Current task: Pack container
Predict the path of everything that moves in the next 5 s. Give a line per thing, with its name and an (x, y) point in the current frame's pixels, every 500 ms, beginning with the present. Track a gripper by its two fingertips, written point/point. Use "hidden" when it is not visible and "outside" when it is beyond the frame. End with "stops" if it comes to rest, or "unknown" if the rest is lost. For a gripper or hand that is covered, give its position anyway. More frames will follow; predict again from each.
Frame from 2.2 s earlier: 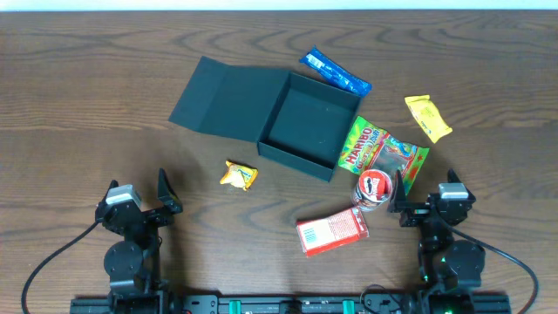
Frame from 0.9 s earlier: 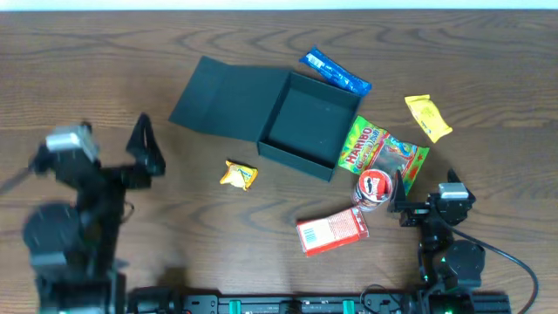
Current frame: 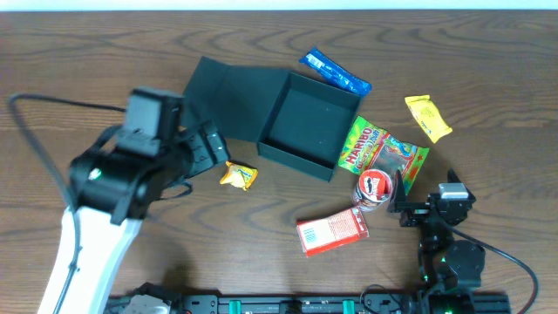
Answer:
left gripper: (192, 109)/(222, 157) (173, 118)/(191, 154) (107, 181)/(76, 222) stops
right gripper: (398, 170)/(451, 169) (398, 170)/(451, 169) (398, 170)/(451, 169) (415, 174)/(476, 169) (413, 203)/(446, 188) (412, 233)/(415, 207) (409, 253)/(388, 218) (388, 252)/(365, 212) (363, 256)/(339, 210) (341, 259)/(317, 209) (335, 256)/(317, 206)

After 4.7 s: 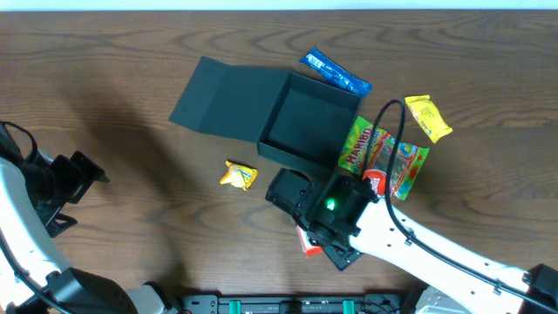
red snack carton: (332, 231) (332, 231) (332, 231) (332, 231) (332, 231) (331, 231) (326, 231) (319, 226) (308, 192) (306, 147) (306, 125)
right gripper: (335, 260)/(314, 209) (335, 253)/(319, 204) (337, 256)/(320, 206) (337, 256)/(320, 207) (335, 255)/(319, 209) (333, 251)/(320, 214) (329, 251)/(315, 218) (328, 246)/(312, 211) (314, 210)/(308, 179) (301, 160)/(318, 142) (298, 137)/(319, 119)

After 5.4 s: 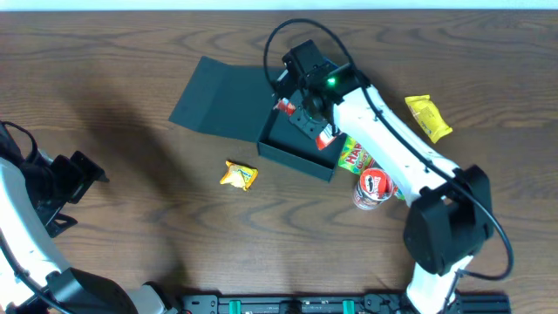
red snack carton: (306, 121) (302, 136) (299, 140) (299, 140) (299, 140) (299, 139) (299, 139) (298, 140) (298, 140) (298, 140) (287, 135)
right gripper: (301, 133)/(315, 109) (296, 143)/(307, 123) (296, 140)/(306, 125) (295, 143)/(304, 129) (295, 149)/(302, 134) (299, 146)/(306, 132) (301, 144)/(309, 131) (299, 148)/(307, 133) (337, 118)/(336, 83) (344, 122)/(324, 87) (335, 133)/(326, 108)

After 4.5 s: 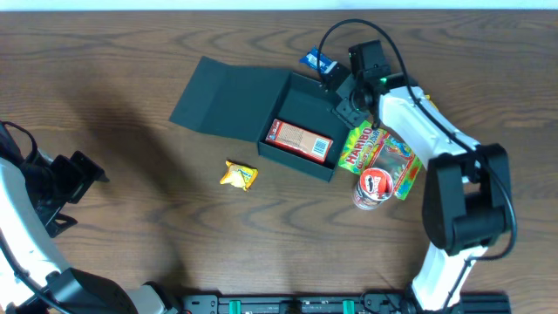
red snack carton: (298, 140) (287, 135) (275, 129) (266, 125) stops
dark green box with hinged lid: (270, 115) (276, 108) (282, 101) (287, 96) (285, 98) (284, 99) (286, 95) stops
blue snack bar: (336, 72) (343, 78) (350, 84) (356, 89) (358, 91) stops
right gripper: (344, 122)/(324, 87) (335, 133)/(326, 108) (326, 144)/(328, 130) (320, 153)/(331, 147) (323, 156)/(336, 151) (325, 157)/(339, 154) (323, 153)/(339, 151) (343, 160)/(368, 157) (354, 191)/(394, 188) (350, 205)/(397, 204) (347, 202)/(396, 202)

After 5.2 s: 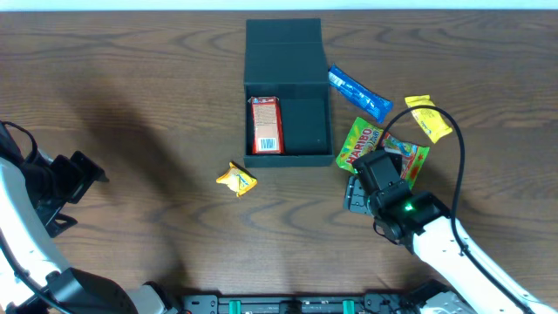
small Pringles can: hidden hidden (369, 189) (359, 182) (325, 154) (302, 135) (305, 126) (304, 128) (301, 137) (303, 134) (303, 132)
right gripper: (348, 201)/(395, 201) (349, 194)/(390, 201) (350, 194)/(386, 201) (350, 191)/(368, 182) (329, 170)/(322, 142) (311, 148)/(301, 123) (315, 135)/(303, 112) (315, 133)/(299, 114) (314, 136)/(292, 122) (322, 127)/(289, 126) (316, 106)/(294, 93)

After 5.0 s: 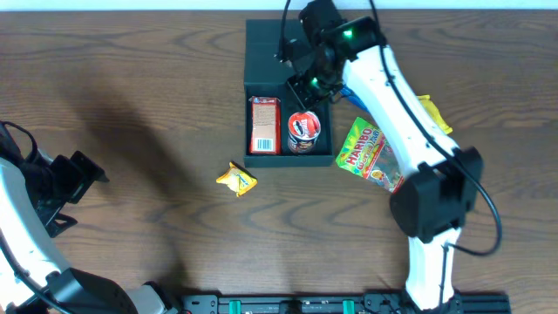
red snack carton: (264, 126) (264, 126) (264, 126) (264, 126) (264, 126) (264, 126) (264, 126) (264, 125) (264, 122) (263, 117) (263, 114)
dark green box with hinged lid: (287, 94) (287, 94) (287, 94) (287, 94) (287, 94) (287, 94) (287, 94) (287, 94) (285, 91) (283, 85) (282, 83)
small Pringles can: (303, 132) (303, 132) (303, 132) (303, 132) (303, 132) (300, 124) (296, 111) (292, 102) (288, 96) stops
right gripper: (316, 106)/(294, 93) (312, 154)/(327, 148) (313, 162)/(326, 155) (310, 158)/(323, 153) (312, 149)/(324, 145) (301, 141)/(315, 137) (294, 129)/(309, 127) (290, 120)/(305, 118) (286, 114)/(301, 112) (281, 103)/(298, 102) (276, 85)/(294, 85)

